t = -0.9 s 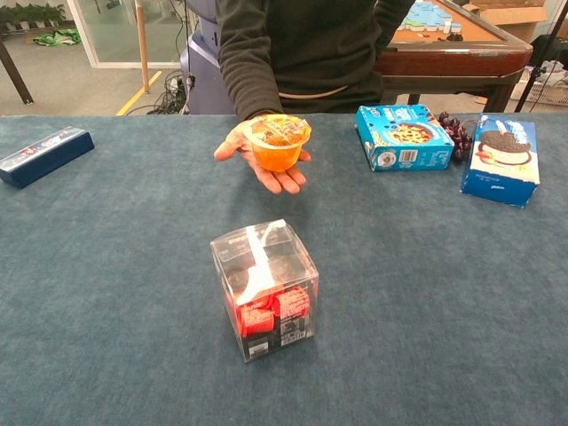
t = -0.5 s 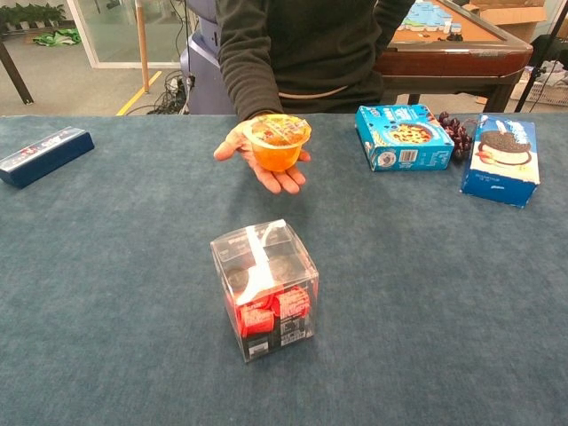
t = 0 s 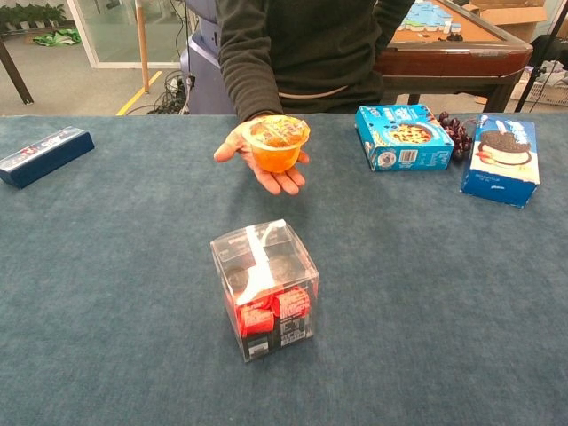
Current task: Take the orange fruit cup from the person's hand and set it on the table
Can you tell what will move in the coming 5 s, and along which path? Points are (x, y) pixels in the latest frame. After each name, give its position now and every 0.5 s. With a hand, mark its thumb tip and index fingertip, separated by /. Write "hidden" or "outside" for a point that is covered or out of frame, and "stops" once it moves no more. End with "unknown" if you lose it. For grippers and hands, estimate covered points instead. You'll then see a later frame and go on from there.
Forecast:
orange fruit cup: (276, 143) (277, 144) (277, 144) (278, 140) (280, 137) (280, 135) (304, 93) (384, 93) (419, 151) (414, 178) (411, 178)
hand (human) on the left: (216, 159)/(276, 193) (216, 159)/(277, 194) (217, 160)/(277, 193) (216, 155)/(277, 190) (217, 153)/(280, 185) (218, 153)/(283, 184) (221, 138)/(288, 167) (217, 142)/(283, 170) (216, 146)/(280, 174) (214, 146)/(278, 176) (214, 148)/(277, 178)
right hand (robot): outside (497, 159)/(444, 66) (390, 149)/(340, 62) (310, 153)/(272, 79) (278, 163)/(243, 97) (274, 153)/(251, 112) (297, 112)/(274, 69) (376, 113)/(352, 73) (411, 167)/(388, 132) (414, 192)/(386, 138) (472, 139)/(444, 76)

